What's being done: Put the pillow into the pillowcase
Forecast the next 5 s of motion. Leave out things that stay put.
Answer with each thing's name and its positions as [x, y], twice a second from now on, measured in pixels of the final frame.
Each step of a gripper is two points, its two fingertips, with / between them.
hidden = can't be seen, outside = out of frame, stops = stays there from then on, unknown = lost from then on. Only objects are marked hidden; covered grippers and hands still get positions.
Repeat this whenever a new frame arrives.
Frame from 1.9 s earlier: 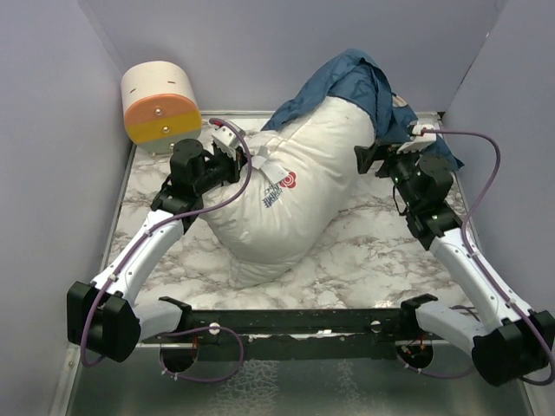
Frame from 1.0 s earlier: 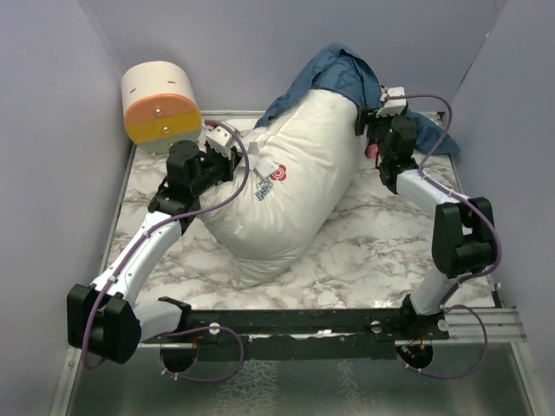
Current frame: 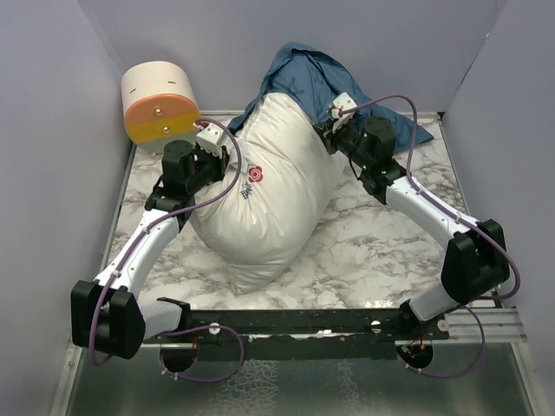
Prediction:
white pillow: [271, 182] [273, 191] [271, 199] [263, 187] [258, 180] [258, 179] [254, 177] [249, 173] [250, 163] stops
blue pillowcase: [325, 94] [354, 121] [351, 128] [343, 123] [338, 120] [337, 120] [338, 123] [338, 134] [362, 165] [358, 166] [357, 166]
robot's left gripper: [238, 159]/[238, 159] [228, 158]/[228, 158] [195, 141]/[224, 150] [227, 149]/[254, 163] [285, 184]/[299, 212] [284, 182]/[293, 204] [288, 190]/[288, 191] [268, 176]/[269, 176] [269, 177]/[269, 177] [282, 175]/[282, 175] [279, 182]/[280, 182]
robot's right gripper: [310, 126]/[311, 126] [317, 151]/[317, 151] [317, 157]/[333, 150] [353, 162]/[375, 159] [354, 163]/[371, 165] [351, 154]/[367, 154] [355, 153]/[356, 153] [326, 157]/[327, 157] [306, 192]/[306, 192] [317, 162]/[318, 162] [304, 189]/[307, 187]

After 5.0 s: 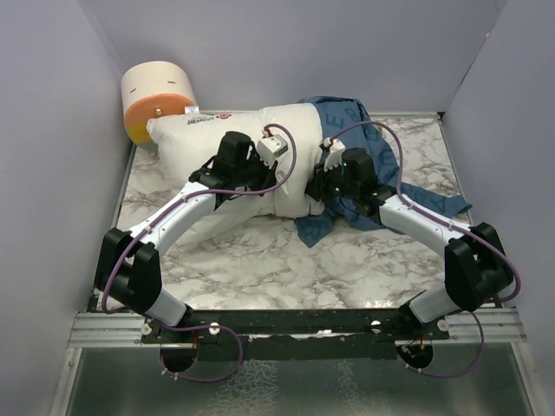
white pillow: [250, 166] [251, 163] [251, 161] [251, 159] [250, 155] [250, 151] [254, 152] [262, 157] [266, 162] [269, 166] [270, 169]
blue pillowcase: [357, 166] [355, 159] [356, 153] [361, 152] [362, 151] [364, 154] [370, 159] [378, 163] [383, 167] [387, 169] [388, 168]
robot's left gripper: [278, 182]/[279, 183] [294, 186]/[302, 202] [297, 183]/[307, 209] [302, 195]/[302, 222] [298, 186]/[298, 187] [297, 183]/[297, 183] [308, 156]/[308, 156] [316, 184]/[316, 184] [324, 161]/[324, 161] [302, 171]/[317, 188] [215, 171]/[247, 184]
robot's right gripper: [302, 189]/[305, 188] [308, 155]/[315, 153] [321, 190]/[341, 179] [337, 213]/[355, 217] [336, 211]/[350, 224] [333, 200]/[334, 201] [316, 196]/[316, 196] [308, 205]/[308, 205] [308, 182]/[309, 181] [317, 214]/[318, 213] [322, 209]/[322, 209]

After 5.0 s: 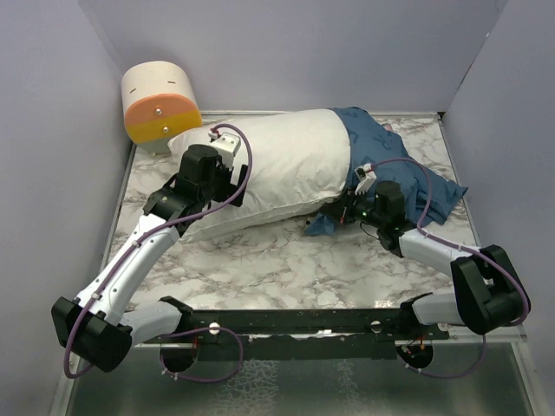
white pillow: [271, 169] [278, 163] [288, 171] [288, 173] [288, 174] [288, 175] [288, 175] [284, 174] [278, 178] stops
blue pillowcase: [388, 168] [383, 152] [371, 126] [365, 120] [364, 120] [364, 120] [365, 121] [358, 122] [356, 143] [357, 140] [357, 139]
robot's left gripper: [212, 176]/[244, 188] [249, 187]/[250, 188] [265, 181]/[265, 182] [229, 170]/[249, 175] [209, 151]/[238, 163] [246, 181]/[271, 207] [253, 172]/[277, 200] [264, 177]/[265, 178] [251, 156]/[251, 156] [245, 149]/[245, 149] [242, 148]/[243, 148]
robot's right gripper: [322, 208]/[322, 208] [315, 176]/[315, 176] [294, 133]/[294, 133] [287, 147]/[287, 147] [290, 151]/[291, 151] [290, 151]/[291, 151] [291, 152]/[292, 151] [297, 141]/[297, 140] [287, 121]/[288, 121] [286, 170]/[303, 152] [312, 203]/[336, 194]

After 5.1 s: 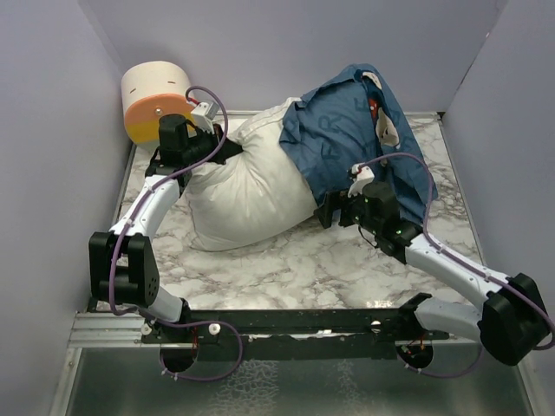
white pillow: [277, 175] [277, 175] [273, 181] [276, 200] [276, 208] [276, 208] [276, 204] [277, 185] [279, 182] [279, 182] [291, 189]
blue pillowcase: [357, 139] [357, 139] [345, 133] [323, 127] [352, 171] [353, 180] [354, 182] [359, 174] [365, 165] [365, 160] [364, 121]
robot's left gripper: [242, 148]/[242, 148] [240, 149]/[241, 149] [237, 148]/[238, 148] [244, 180]/[245, 180] [220, 160]/[237, 160] [230, 163]/[253, 175] [285, 231]/[292, 266] [278, 209]/[278, 210] [293, 193]/[293, 193] [292, 192]/[293, 193] [292, 162]/[292, 162]
robot's right gripper: [315, 211]/[340, 203] [327, 206]/[329, 205] [295, 160]/[296, 159] [267, 150]/[268, 150] [282, 179]/[289, 174] [305, 207]/[321, 178] [327, 236]/[349, 221] [331, 233]/[356, 221] [332, 216]/[358, 205] [356, 192]/[357, 191] [299, 126]/[300, 125]

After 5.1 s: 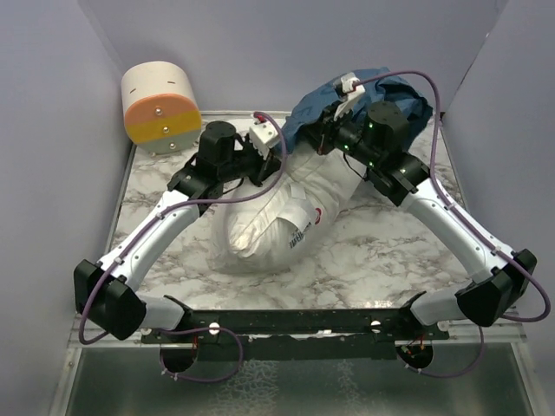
white pillow: [295, 191] [283, 184] [283, 178] [282, 178] [280, 177] [278, 179] [269, 190] [266, 197] [267, 203] [274, 199] [276, 198]
blue pillowcase: [364, 111] [334, 106] [330, 97] [326, 96] [321, 92] [321, 95] [332, 113] [338, 128] [345, 147] stops
robot's left gripper: [281, 162]/[281, 163] [255, 154]/[255, 154] [251, 153]/[251, 154] [249, 154]/[250, 155] [249, 155]/[249, 155] [247, 155]/[248, 155] [238, 162]/[239, 162] [237, 162]/[238, 162] [240, 166]/[241, 166] stops
robot's right gripper: [295, 128]/[296, 128] [274, 153]/[280, 147] [336, 129]/[355, 122] [344, 148]/[361, 146] [342, 126]/[357, 124] [343, 126]/[344, 126] [292, 162]/[293, 161] [285, 175]/[285, 174] [272, 189]/[272, 188] [298, 181]/[317, 159] [371, 146]/[398, 146]

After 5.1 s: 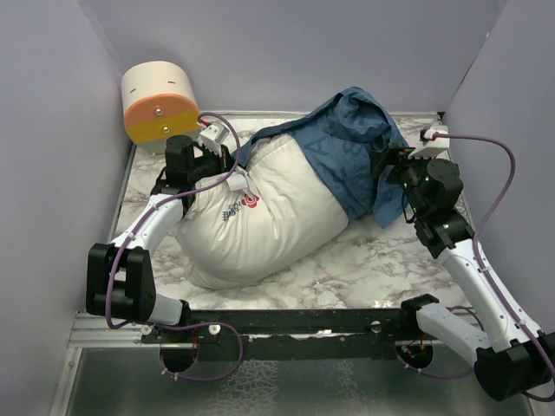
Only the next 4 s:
blue pillowcase: [349, 149] [351, 148] [354, 147] [352, 146] [352, 144] [353, 142] [352, 141] [351, 143] [338, 140]
robot's right gripper: [372, 150]/[400, 151] [441, 111]/[444, 113] [406, 119]/[432, 128] [353, 190]/[372, 172] [347, 201]/[363, 197] [341, 205]/[352, 202] [349, 202]/[349, 202] [325, 207]/[326, 207] [290, 194]/[290, 194]

